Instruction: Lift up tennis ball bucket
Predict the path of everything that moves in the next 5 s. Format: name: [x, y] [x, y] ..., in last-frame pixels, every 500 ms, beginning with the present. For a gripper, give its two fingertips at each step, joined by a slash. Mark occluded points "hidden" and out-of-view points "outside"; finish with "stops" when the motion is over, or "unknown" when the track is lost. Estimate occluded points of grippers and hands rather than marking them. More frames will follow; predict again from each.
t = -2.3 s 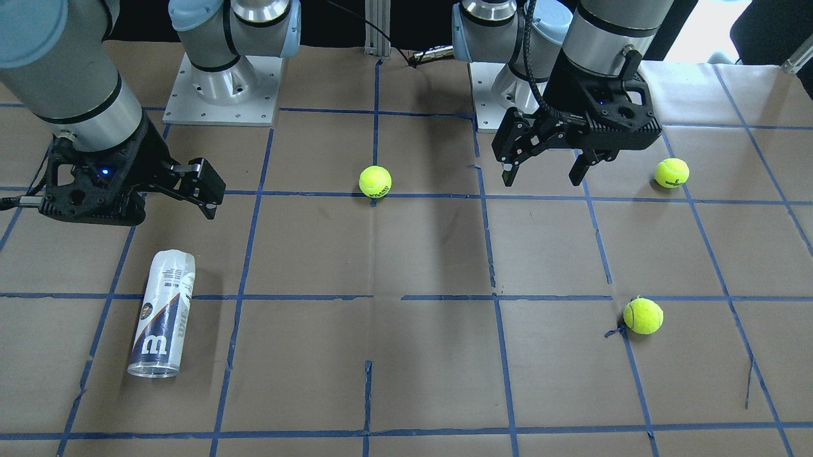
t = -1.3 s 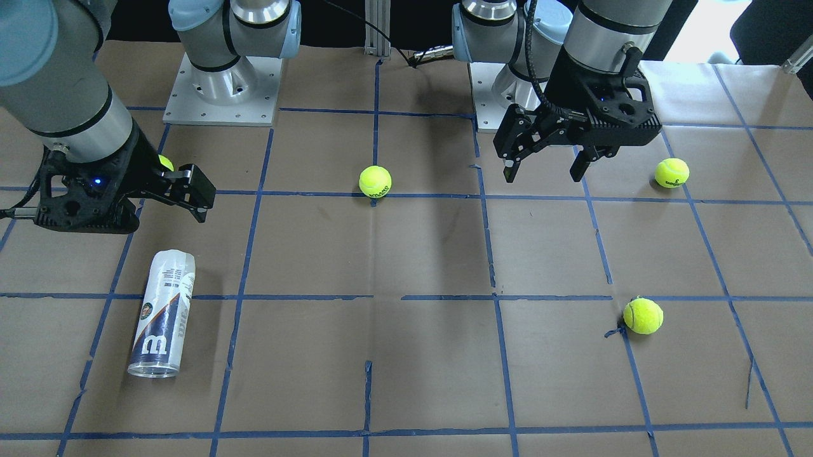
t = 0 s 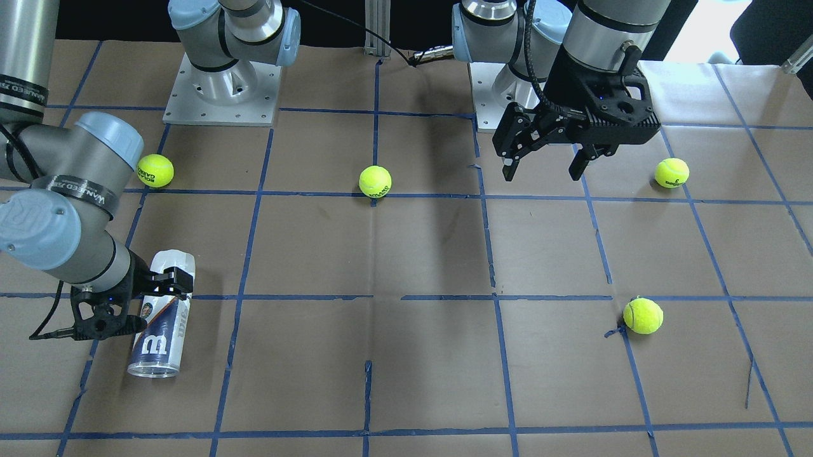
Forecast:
clear tennis ball can with white and blue label: [163, 314] [161, 314] [159, 314] [156, 317] [190, 326] [248, 338] [306, 348] [341, 354] [352, 360] [363, 365] [367, 376]
robot's left gripper: [569, 178]/[508, 178] [569, 178]/[508, 178] [569, 180]/[508, 180] [568, 181]/[507, 181] [569, 181]/[508, 181] [569, 181]/[509, 181] [569, 181]/[509, 181] [570, 180]/[509, 180] [571, 179]/[510, 179] [572, 205]/[516, 209] [566, 283]/[517, 290]
robot's right gripper: [183, 296]/[130, 302] [184, 312]/[132, 319] [186, 316]/[137, 323] [179, 320]/[139, 325] [194, 321]/[151, 335] [260, 322]/[224, 354] [331, 326]/[312, 364] [367, 341]/[364, 380] [374, 344]/[376, 383] [371, 340]/[374, 386] [367, 347]/[367, 397]

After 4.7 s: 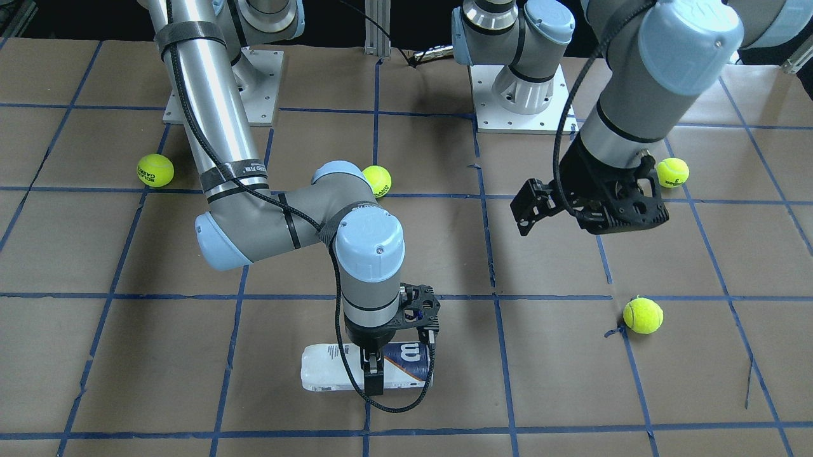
clear tennis ball can with white and blue label: [367, 367] [367, 380] [367, 393] [367, 383] [367, 388] [366, 376] [365, 359] [387, 349] [433, 347] [448, 345] [436, 344]
robot's left gripper: [576, 224]/[522, 230] [545, 318]/[500, 324] [489, 387]/[456, 395] [457, 400]/[431, 406] [436, 387]/[411, 390] [409, 382]/[391, 381] [381, 361]/[379, 361] [391, 331]/[388, 332] [426, 325]/[422, 325] [424, 333]/[421, 332] [432, 335]/[408, 327]
robot's right gripper: [371, 340]/[373, 388] [356, 350]/[353, 403] [279, 312]/[230, 363] [215, 239]/[144, 262] [210, 206]/[141, 212] [215, 198]/[146, 202] [215, 200]/[146, 202] stops

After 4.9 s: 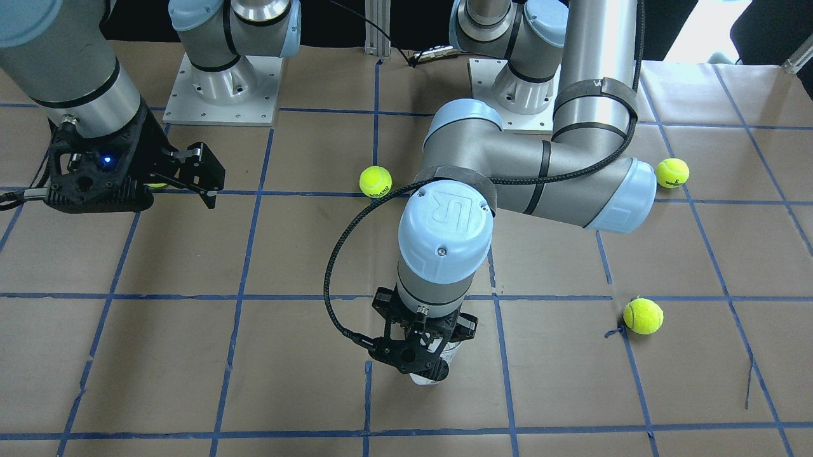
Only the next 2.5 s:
robot's left gripper: [430, 335]/[409, 329] [466, 291]/[405, 273] [540, 197]/[478, 191] [553, 162]/[493, 158] stops

